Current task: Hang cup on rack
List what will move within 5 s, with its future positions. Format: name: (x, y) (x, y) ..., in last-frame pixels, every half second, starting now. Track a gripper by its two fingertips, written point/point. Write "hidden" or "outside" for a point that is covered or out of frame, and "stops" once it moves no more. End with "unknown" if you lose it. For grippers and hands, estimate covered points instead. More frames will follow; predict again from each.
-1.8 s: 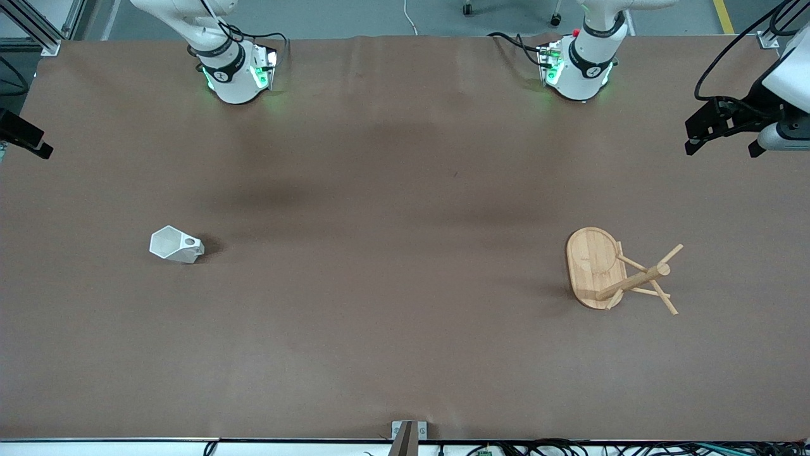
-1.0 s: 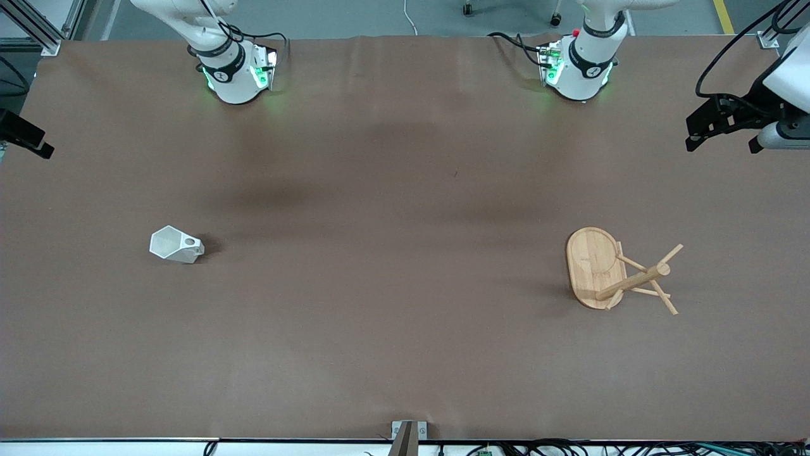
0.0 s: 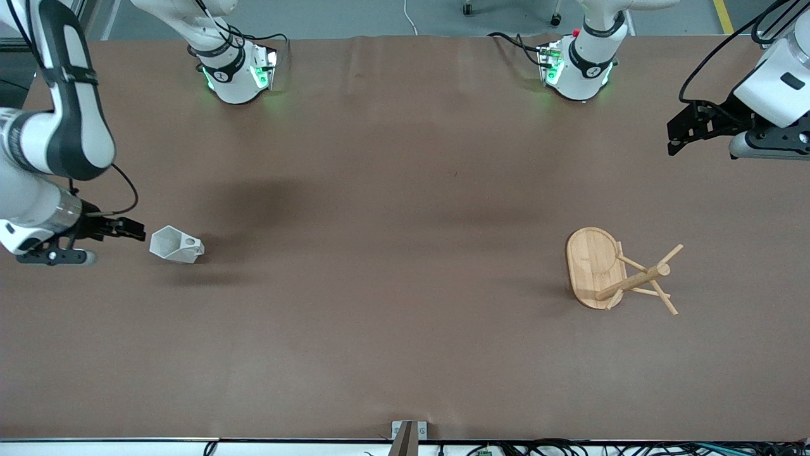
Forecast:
white faceted cup: (176, 244) (176, 244) (176, 244) (176, 244) (171, 244) (167, 231) (219, 205) (299, 169) (342, 144) (355, 134) (360, 129)
robot's left gripper: (672, 151)/(730, 154) (673, 151)/(730, 154) (678, 156)/(734, 158) (689, 157)/(747, 158) (697, 159)/(755, 159) (670, 155)/(727, 161) (568, 129)/(618, 152) (424, 72)/(460, 111) (384, 56)/(407, 99) (371, 85)/(386, 128) (370, 100)/(384, 142)
robot's right gripper: (103, 237)/(141, 237) (124, 248)/(159, 245) (138, 250)/(169, 247) (152, 252)/(168, 251) (158, 250)/(160, 250) (140, 242)/(143, 241) (210, 212)/(211, 211) (308, 173)/(308, 172) (343, 150)/(344, 149) (355, 139)/(355, 138) (363, 132)/(363, 131)

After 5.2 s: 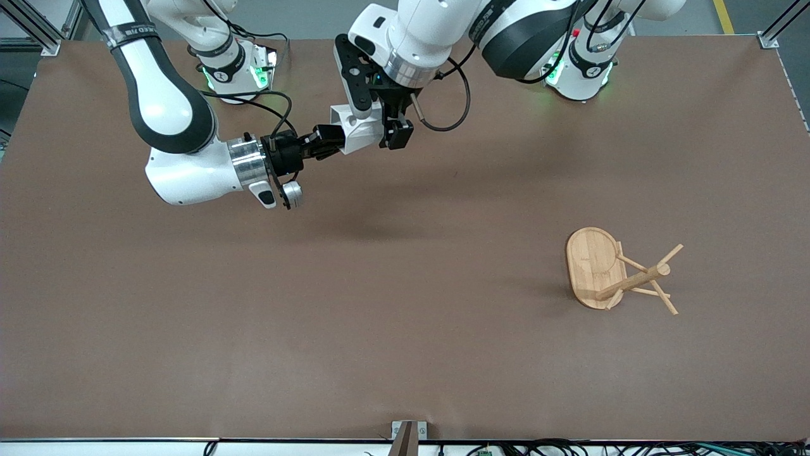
white faceted cup: (361, 128) (361, 128) (362, 128) (362, 131) (361, 133) (365, 139) (405, 174) (466, 207) (527, 238) (548, 243) (569, 248)
robot's left gripper: (369, 103)/(383, 145) (369, 109)/(380, 142) (369, 109)/(380, 143) (368, 112)/(378, 145) (369, 115)/(378, 148) (373, 118)/(384, 151) (409, 148)/(433, 178) (455, 189)/(490, 206) (509, 215)/(544, 225) (539, 229)/(573, 233) (557, 229)/(588, 236)
robot's right gripper: (364, 132)/(364, 131) (365, 132)/(366, 131) (366, 132)/(366, 130) (360, 136)/(364, 123) (338, 147)/(345, 133) (250, 175)/(269, 166) (114, 202)/(152, 205) (10, 161)/(60, 171) outside/(51, 151) outside/(47, 155) outside/(47, 156)

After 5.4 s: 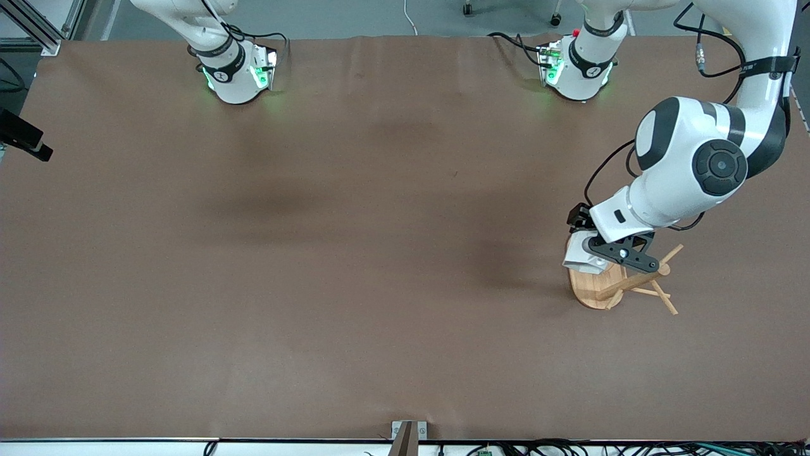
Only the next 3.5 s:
white faceted cup: (586, 252) (594, 254) (602, 256) (607, 259) (616, 272) (620, 279) stops
robot's left gripper: (574, 230)/(605, 242) (587, 232)/(618, 245) (592, 234)/(623, 246) (595, 235)/(628, 248) (611, 232)/(654, 243) (666, 201)/(718, 207) (695, 156)/(751, 160) (684, 142)/(741, 144)

